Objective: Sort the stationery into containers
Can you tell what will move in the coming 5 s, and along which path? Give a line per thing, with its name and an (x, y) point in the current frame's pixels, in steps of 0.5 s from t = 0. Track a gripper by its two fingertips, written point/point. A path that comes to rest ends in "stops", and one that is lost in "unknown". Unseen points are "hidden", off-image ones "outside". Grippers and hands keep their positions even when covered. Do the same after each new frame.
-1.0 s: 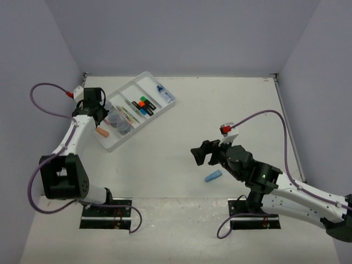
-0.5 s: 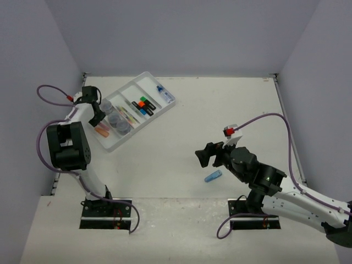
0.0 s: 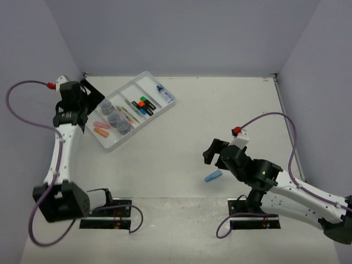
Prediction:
blue translucent stationery case: (213, 176) (213, 176) (213, 176) (213, 176) (211, 173) (183, 152) (166, 138) (149, 123) (98, 117) (103, 129) (105, 130)
robot's left gripper: (87, 109)/(101, 95) (95, 126)/(113, 119) (101, 130)/(120, 124) (103, 130)/(121, 125) (105, 130)/(123, 125) (139, 134)/(153, 133) (170, 141)/(176, 142) (157, 121)/(158, 120) (91, 116)/(93, 114) (91, 126)/(100, 115) (91, 111)/(108, 100)
robot's right gripper: (204, 153)/(223, 157) (218, 165)/(233, 180) (204, 163)/(216, 176) (207, 172)/(216, 182) (211, 176)/(214, 179) (184, 158)/(188, 157) (169, 152)/(172, 150) (169, 152)/(187, 144) (190, 149)/(208, 144) (190, 150)/(208, 145) (205, 139)/(225, 137)

